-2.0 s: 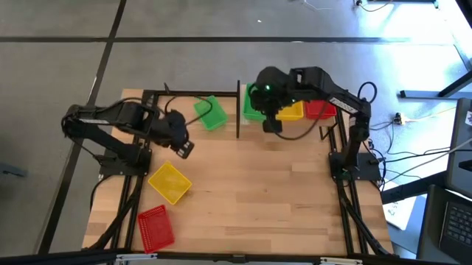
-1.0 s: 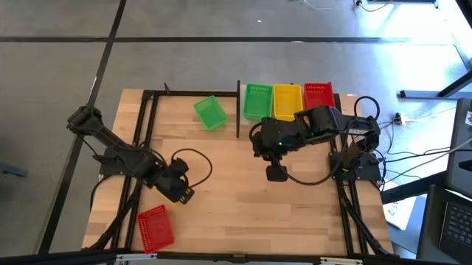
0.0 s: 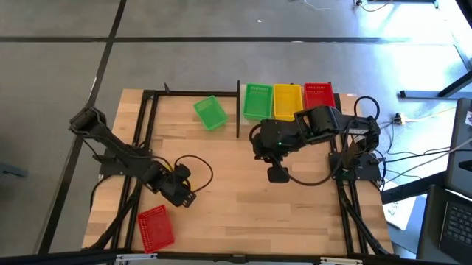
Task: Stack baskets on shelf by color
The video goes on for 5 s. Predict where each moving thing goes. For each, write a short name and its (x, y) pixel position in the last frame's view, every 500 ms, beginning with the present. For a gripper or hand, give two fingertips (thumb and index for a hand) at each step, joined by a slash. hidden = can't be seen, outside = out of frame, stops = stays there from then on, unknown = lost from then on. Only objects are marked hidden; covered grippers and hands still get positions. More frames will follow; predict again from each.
yellow plastic basket: (170, 183) (170, 183) (193, 181) (221, 174) (233, 172) stops
robot's left gripper: (186, 190)/(188, 192) (186, 192)/(188, 194) (204, 194)/(204, 194) (230, 188)/(230, 188) (236, 188)/(236, 188) (236, 187)/(236, 190) (224, 176)/(224, 180) (203, 153)/(203, 157) (180, 140)/(180, 144) (171, 133)/(171, 138) (171, 133)/(172, 138)
robot's right gripper: (256, 159)/(256, 159) (256, 159)/(256, 159) (255, 154)/(255, 154) (255, 154)/(255, 154) (259, 151)/(259, 151) (259, 151)/(259, 151) (262, 153)/(262, 153) (268, 139)/(268, 139) (256, 159)/(256, 159) (260, 175)/(260, 175) (254, 182)/(255, 182)

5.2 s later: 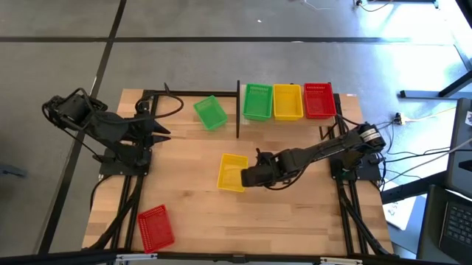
yellow plastic basket: (233, 173) (233, 173) (233, 173) (233, 173) (233, 173) (236, 173) (240, 174) (243, 174) (246, 148) (262, 117) (286, 97)
robot's right gripper: (256, 182)/(258, 182) (255, 179)/(257, 179) (255, 173)/(255, 173) (249, 173)/(254, 173) (244, 172)/(249, 173) (244, 171)/(249, 171) (250, 171)/(251, 171) (254, 165)/(254, 165) (257, 139)/(257, 139) (270, 110)/(270, 110) (298, 93)/(298, 93)

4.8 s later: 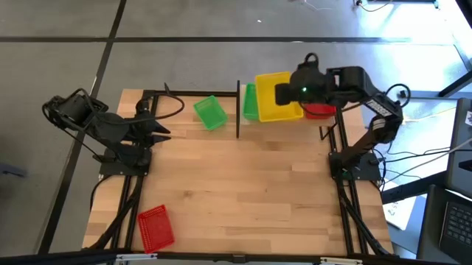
yellow plastic basket: (279, 96) (296, 99) (290, 98) (287, 100) stops
robot's left gripper: (172, 133)/(172, 138) (177, 130)/(178, 134) (179, 129)/(179, 134) (179, 129)/(179, 134) (179, 129)/(179, 133) (179, 129)/(179, 133) (179, 129)/(179, 133) (179, 116)/(181, 119) (200, 123)/(201, 125) (209, 122)/(209, 126) (216, 124)/(216, 127)
robot's right gripper: (287, 90)/(287, 90) (310, 94)/(310, 94) (304, 93)/(304, 93) (298, 91)/(301, 91) (293, 86)/(297, 86) (299, 89)/(300, 89) (294, 90)/(294, 90) (277, 106)/(277, 106) (268, 138)/(268, 138) (265, 146)/(265, 146) (269, 143)/(269, 143)

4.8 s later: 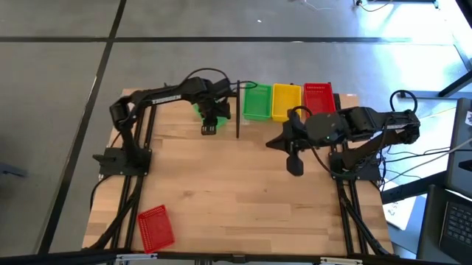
green plastic basket: (210, 113) (210, 113) (210, 113) (210, 113) (210, 113) (209, 113) (214, 112) (208, 111) (197, 102) (217, 81) (240, 80)
robot's left gripper: (215, 122)/(215, 125) (216, 123)/(217, 125) (210, 116)/(210, 119) (202, 116)/(202, 119) (203, 118)/(201, 121) (202, 121)/(201, 123) (207, 119)/(206, 121) (203, 123)/(203, 123) (196, 114)/(196, 114) (207, 93)/(207, 93) (241, 88)/(241, 88)
robot's right gripper: (266, 146)/(266, 146) (270, 142)/(270, 142) (270, 141)/(270, 141) (270, 141)/(270, 141) (270, 141)/(270, 141) (270, 141)/(270, 141) (270, 141)/(270, 141) (270, 141)/(270, 141) (270, 141)/(270, 141) (270, 141)/(270, 141) (278, 127)/(278, 127)

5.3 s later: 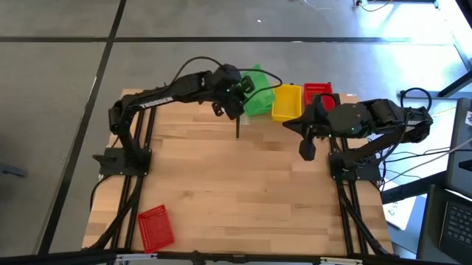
human hand: outside (218, 261)/(214, 255) (219, 261)/(218, 254) (224, 261)/(221, 254) (230, 263)/(223, 252) (232, 259)/(223, 245) (233, 260)/(217, 250) (232, 260)/(226, 239) (231, 261)/(219, 249) stops

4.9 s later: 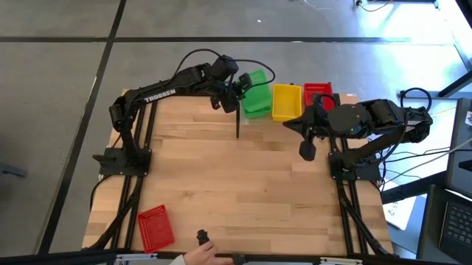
human hand: (233, 261)/(217, 249) (232, 262)/(215, 252) (229, 261)/(212, 250) (228, 261)/(214, 250) (228, 261)/(212, 251) (229, 260)/(211, 252) (229, 260)/(211, 250) (226, 259)/(207, 251) outside outside outside
robot's left gripper: (245, 96)/(244, 97) (246, 97)/(246, 97) (246, 96)/(245, 96) (246, 96)/(245, 97) (247, 95)/(245, 97) (246, 92)/(243, 94) (245, 91)/(243, 93) (247, 87)/(245, 90) (225, 104)/(225, 107) (198, 130)/(199, 133) (185, 158)/(187, 161)
robot's right gripper: (283, 125)/(283, 125) (285, 110)/(285, 110) (284, 112)/(284, 112) (282, 110)/(282, 110) (279, 105)/(279, 105) (279, 105)/(279, 105) (279, 105)/(279, 105) (279, 105)/(279, 105) (281, 105)/(281, 105) (278, 132)/(278, 132) (282, 152)/(282, 152)

